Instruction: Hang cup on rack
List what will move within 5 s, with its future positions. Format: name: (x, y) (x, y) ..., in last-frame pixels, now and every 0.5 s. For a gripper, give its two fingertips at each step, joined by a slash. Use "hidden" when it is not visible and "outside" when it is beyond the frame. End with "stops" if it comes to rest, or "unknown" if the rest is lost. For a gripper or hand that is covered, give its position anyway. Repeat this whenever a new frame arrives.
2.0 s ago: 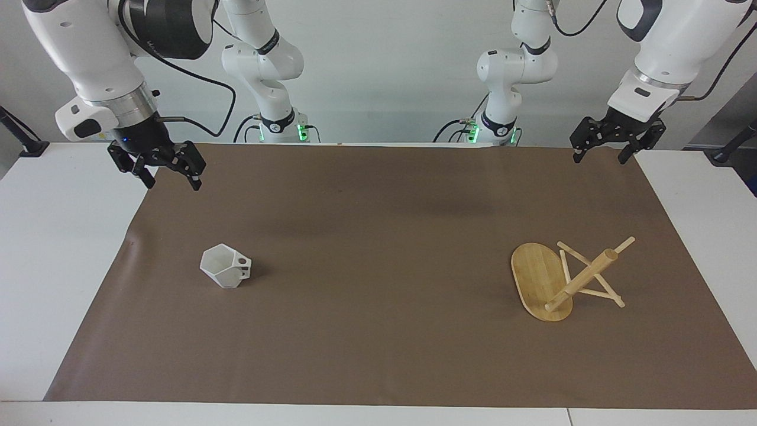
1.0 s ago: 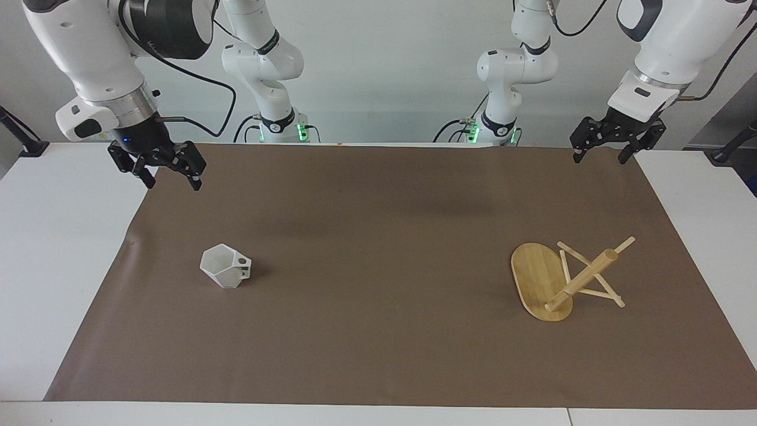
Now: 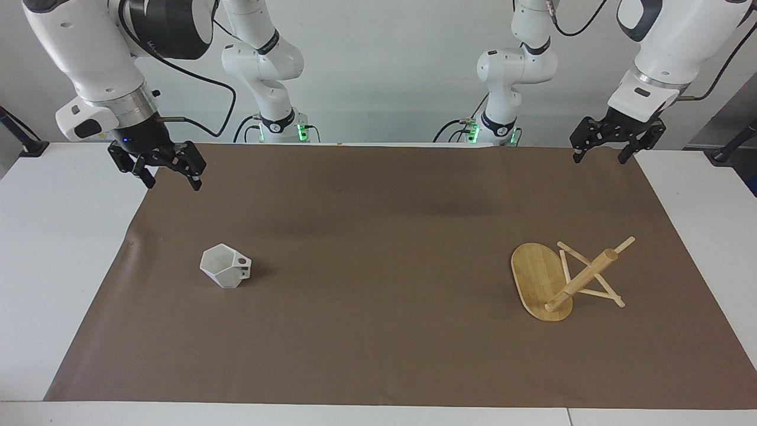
robot's right gripper: (153, 185)/(196, 187) (153, 185)/(196, 187) (153, 185)/(196, 187) (153, 185)/(196, 187) (153, 185)/(196, 187) (153, 185)/(196, 187) (156, 186)/(198, 188) (158, 198)/(200, 201) (173, 234)/(211, 237) (182, 257)/(219, 257) (180, 256)/(217, 255)

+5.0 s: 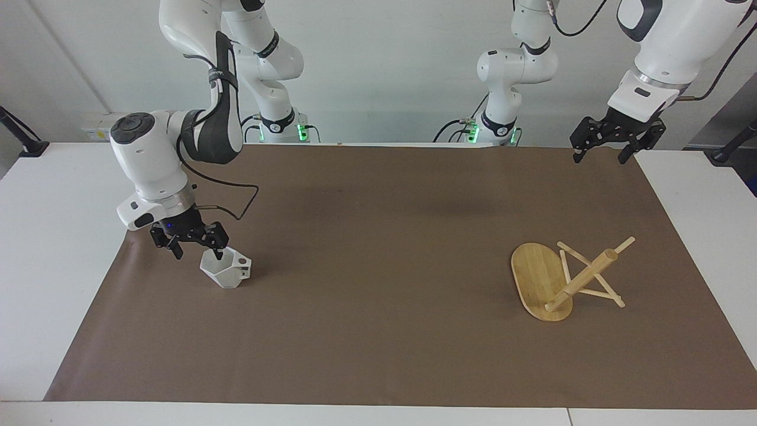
white faceted cup: (225, 266) (225, 266) (225, 266) (225, 266) (225, 266) (224, 267) (224, 267) (253, 247) (302, 213) (376, 176) (428, 157)
robot's left gripper: (579, 159)/(621, 159) (579, 159)/(621, 159) (579, 159)/(621, 159) (579, 159)/(621, 159) (575, 159)/(618, 160) (574, 159)/(615, 159) (570, 159)/(609, 155) (549, 151)/(575, 136) (523, 148)/(530, 123) (512, 156)/(506, 129) (511, 172)/(496, 143)
robot's right gripper: (180, 256)/(217, 255) (182, 260)/(218, 260) (185, 259)/(220, 259) (192, 260)/(217, 260) (200, 262)/(211, 262) (204, 263)/(206, 263) (205, 263)/(207, 263) (231, 244)/(233, 244) (305, 197)/(307, 196) (371, 170)/(372, 169) (416, 154)/(417, 153)

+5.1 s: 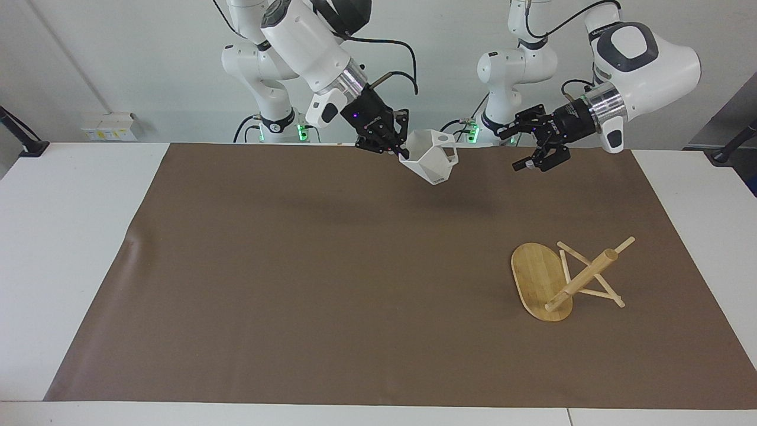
white faceted cup: (429, 156) (450, 148) (463, 140) (466, 138) (465, 139) (464, 140) (464, 140) (464, 140) (468, 143) (488, 152) (497, 164)
robot's left gripper: (503, 173)/(489, 144) (475, 177)/(463, 147) (478, 169)/(468, 138) (488, 167)/(477, 136) (481, 163)/(474, 140) (481, 162)/(474, 141) (481, 162)/(475, 141) (481, 162)/(475, 142) (480, 162)/(476, 142) (512, 171)/(504, 149) (533, 196)/(517, 175)
robot's right gripper: (422, 151)/(424, 151) (439, 144)/(440, 143) (442, 141)/(443, 141) (442, 141)/(443, 141) (440, 143)/(442, 143) (441, 143)/(442, 142) (440, 143)/(444, 141) (431, 147)/(452, 135) (416, 153)/(449, 133) (383, 173)/(417, 155) (299, 207)/(336, 195)

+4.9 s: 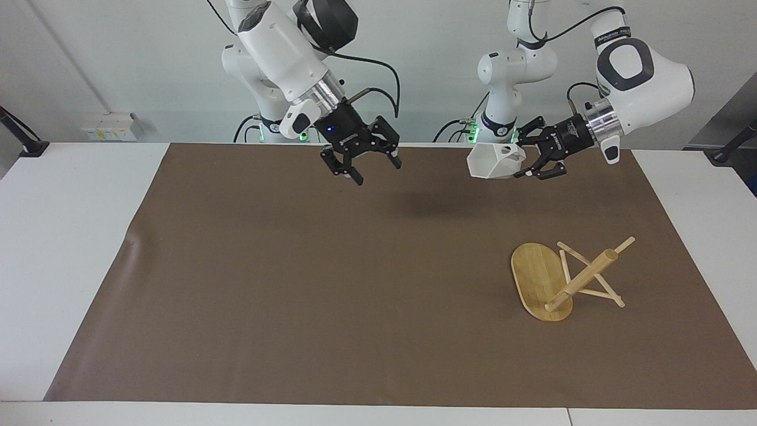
white faceted cup: (494, 160) (518, 205) (524, 221) (532, 234) (533, 244) (539, 252) (544, 255) (555, 258) (557, 262) (559, 264) (562, 267)
robot's left gripper: (531, 193)/(516, 172) (540, 204)/(522, 186) (547, 216)/(524, 200) (550, 230)/(526, 216) (550, 236)/(525, 223) (558, 243)/(532, 230) (561, 247)/(535, 234) (568, 248)/(542, 236) (570, 251)/(543, 240) (571, 253)/(544, 243) (577, 255)/(551, 245)
robot's right gripper: (308, 204)/(344, 193) (227, 220)/(268, 211) (170, 222)/(213, 215) (156, 212)/(200, 208) (155, 193)/(200, 189) (156, 180)/(200, 175) (154, 168)/(199, 163) (153, 165)/(198, 163) stops

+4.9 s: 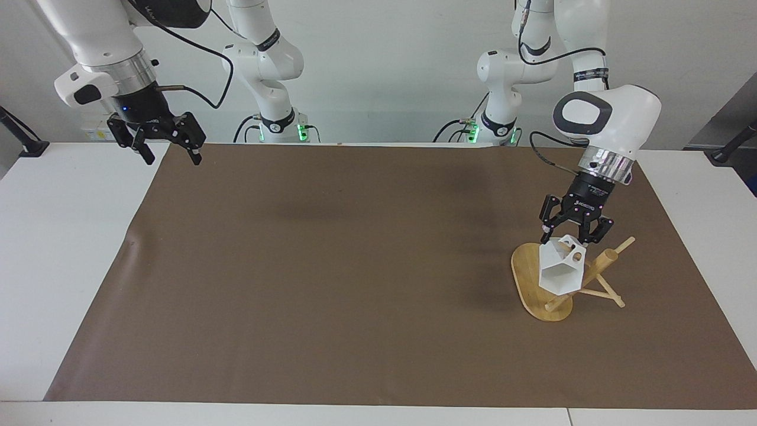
robot's left gripper: (577, 255)/(550, 245) (585, 254)/(548, 241) (587, 239)/(550, 222) (584, 210)/(549, 189) (595, 196)/(571, 170) (595, 190)/(601, 170) (603, 172)/(632, 162) (589, 154)/(627, 147) (572, 155)/(611, 150) stops

